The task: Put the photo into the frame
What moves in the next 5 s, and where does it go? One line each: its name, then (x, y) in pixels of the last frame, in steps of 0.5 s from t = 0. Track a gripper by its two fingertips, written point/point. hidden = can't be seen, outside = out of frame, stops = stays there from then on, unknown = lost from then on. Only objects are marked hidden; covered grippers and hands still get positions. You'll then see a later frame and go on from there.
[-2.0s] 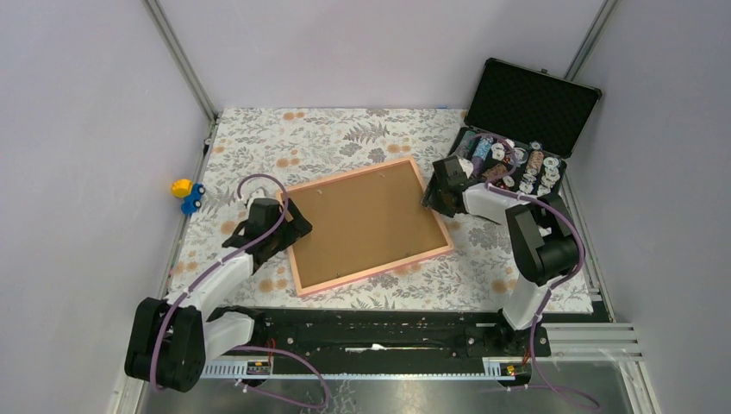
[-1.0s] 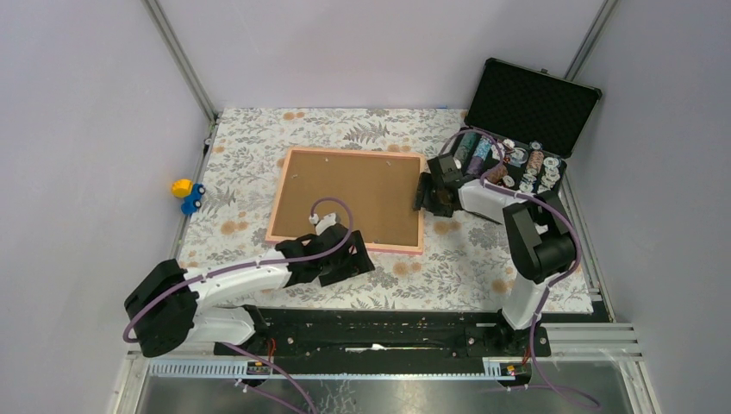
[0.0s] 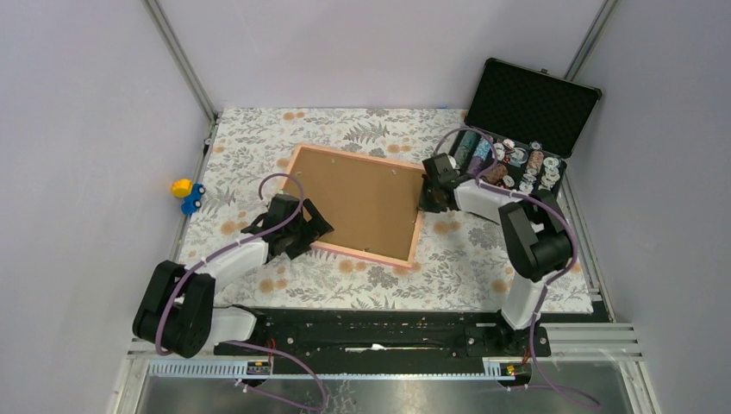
robot's left gripper: (309, 247)/(331, 228) (290, 232)/(314, 215) (295, 233)/(319, 218) (309, 249)/(331, 235) (310, 244)/(333, 231) (299, 238)/(322, 224) (300, 237)/(323, 223) stops
robot's right gripper: (421, 209)/(421, 209) (399, 242)/(406, 244) (380, 210)/(408, 209) (400, 192)/(427, 192) (404, 200)/(429, 199) (400, 227)/(426, 228) (402, 218)/(426, 219) (405, 219)/(423, 219) (416, 218)/(422, 217) (407, 226)/(429, 225) (404, 229)/(425, 229)

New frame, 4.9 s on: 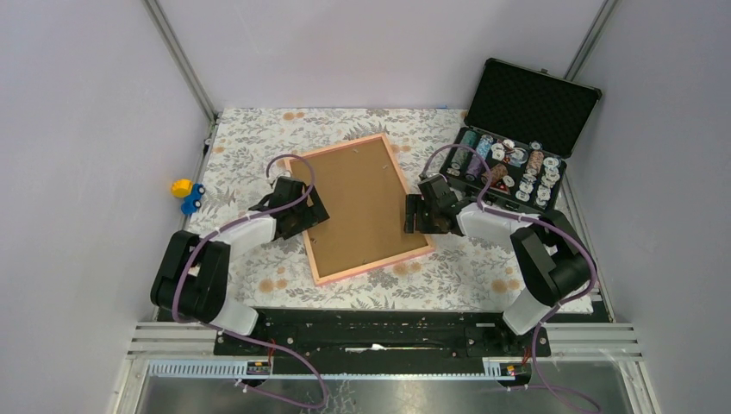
pink picture frame: (354, 206) (351, 206) (350, 206) (349, 206) (349, 206) (349, 206) (348, 206) (346, 204) (337, 200) stops
robot's left gripper: (301, 230)/(327, 216) (299, 240)/(315, 229) (297, 241)/(315, 226) (295, 246)/(309, 236) (299, 241)/(303, 238) (287, 244)/(312, 228) (285, 238)/(313, 223) (288, 236)/(316, 223) (275, 217)/(304, 205) (272, 212)/(296, 191) (302, 268)/(330, 252)
robot's right gripper: (405, 229)/(426, 229) (401, 230)/(421, 231) (400, 231)/(421, 231) (399, 230)/(419, 231) (399, 230)/(419, 231) (398, 230)/(418, 232) (397, 230)/(417, 232) (394, 230)/(414, 232) (377, 230)/(396, 236) (384, 228)/(411, 228) (378, 203)/(401, 202)

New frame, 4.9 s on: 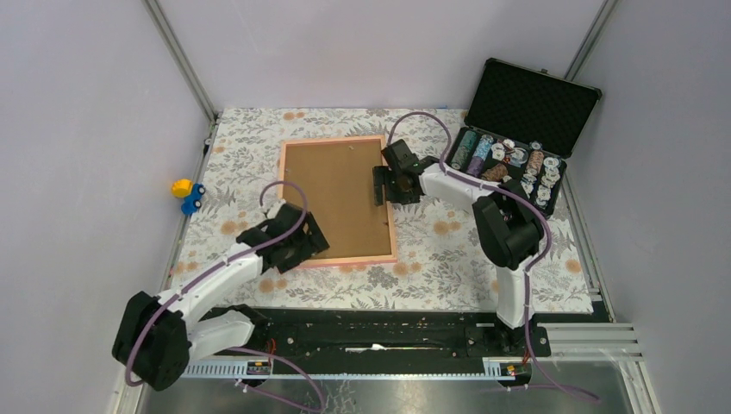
pink picture frame: (335, 201) (335, 201) (344, 196) (350, 196) stops
robot's left gripper: (297, 262)/(325, 246) (312, 268)/(340, 252) (313, 257)/(338, 241) (308, 253)/(332, 238) (301, 252)/(324, 236) stops
robot's right gripper: (378, 203)/(402, 202) (386, 203)/(398, 203) (394, 205)/(398, 205) (397, 215)/(402, 216) (386, 229)/(412, 231) (399, 185)/(417, 188) (400, 183)/(420, 187) (402, 181)/(419, 185) (406, 182)/(417, 185) (408, 185)/(418, 186) (411, 185)/(418, 185)

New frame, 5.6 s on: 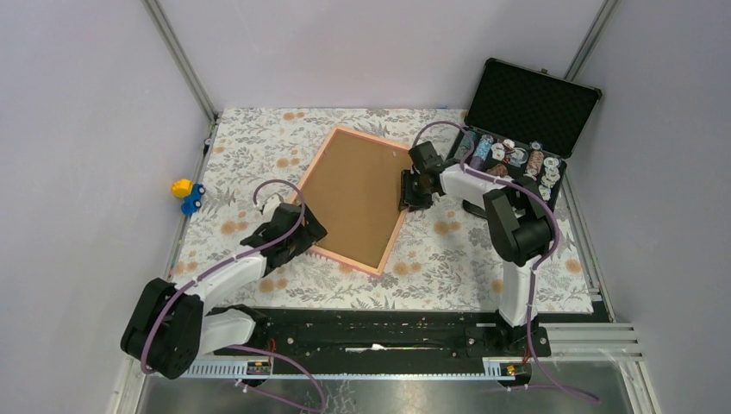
pink picture frame: (353, 197) (340, 200) (338, 205) (338, 205) (338, 204) (341, 206) (346, 210) stops
robot's left gripper: (299, 247)/(323, 230) (277, 241)/(301, 221) (264, 224)/(289, 205) (276, 245)/(300, 225) (281, 251)/(304, 231) (279, 248)/(302, 228) stops
robot's right gripper: (399, 209)/(409, 210) (378, 223)/(385, 225) (350, 239)/(377, 234) (390, 171)/(419, 169) (401, 179)/(428, 178) (413, 190)/(422, 190) (408, 207)/(433, 208) (407, 197)/(431, 199) (406, 199)/(428, 199) (417, 197)/(425, 197) (411, 202)/(433, 202)

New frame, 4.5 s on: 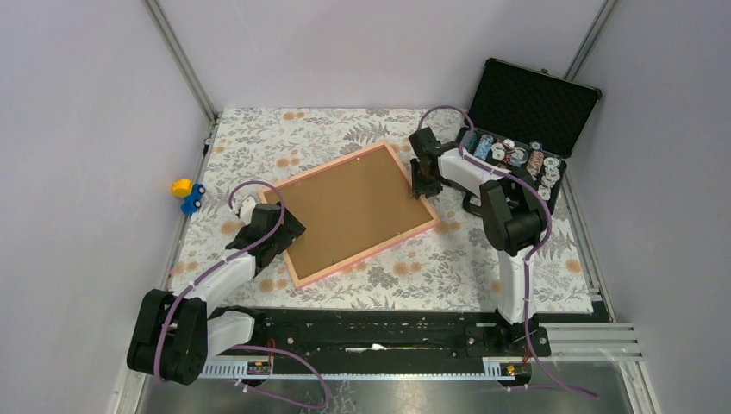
robot's left gripper: (278, 246)/(301, 226) (278, 246)/(301, 226) (278, 250)/(301, 230) (278, 231)/(301, 211) (316, 225)/(336, 213) (311, 211)/(336, 206) (333, 223)/(360, 228) (345, 237)/(374, 246) (351, 239)/(381, 252) (362, 240)/(386, 262) (359, 238)/(377, 261)
robot's right gripper: (417, 197)/(425, 197) (411, 203)/(434, 202) (412, 210)/(440, 210) (413, 220)/(440, 224) (409, 217)/(432, 233) (407, 219)/(425, 237) (404, 220)/(416, 236) (412, 233)/(413, 233) (411, 236)/(412, 237) (409, 234)/(410, 236) (407, 223)/(409, 225)

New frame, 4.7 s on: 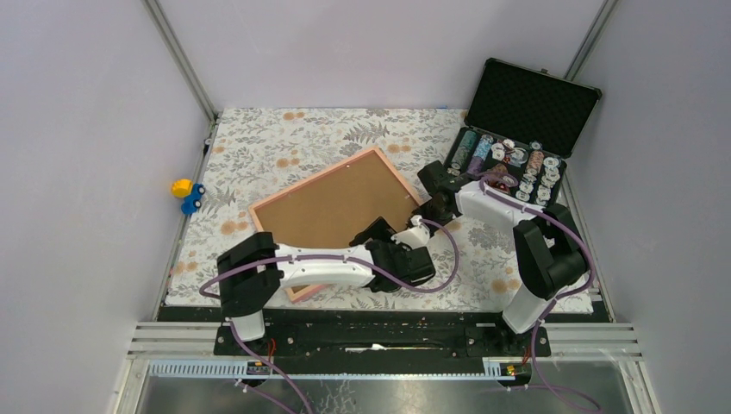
pink picture frame: (338, 220) (339, 207) (342, 198) (344, 192) (344, 191) (342, 194) (350, 197) (357, 197) (352, 187) (331, 169) (302, 163)
robot's left gripper: (359, 235)/(382, 257) (361, 237)/(371, 252) (359, 233)/(365, 240) (361, 234)/(362, 236) (357, 223)/(366, 233) (354, 223)/(358, 226) (360, 223)/(363, 228) (385, 214)/(390, 222) (371, 156)/(380, 161) (333, 123)/(342, 124) (258, 126)/(263, 122)
robot's right gripper: (408, 233)/(410, 235) (407, 218)/(408, 220) (409, 213)/(411, 216) (409, 210)/(410, 212) (409, 210)/(410, 213) (405, 203)/(406, 205) (422, 156)/(449, 168) (457, 165)/(491, 172) (472, 156)/(507, 166) (454, 159)/(488, 168) (413, 159)/(441, 167)

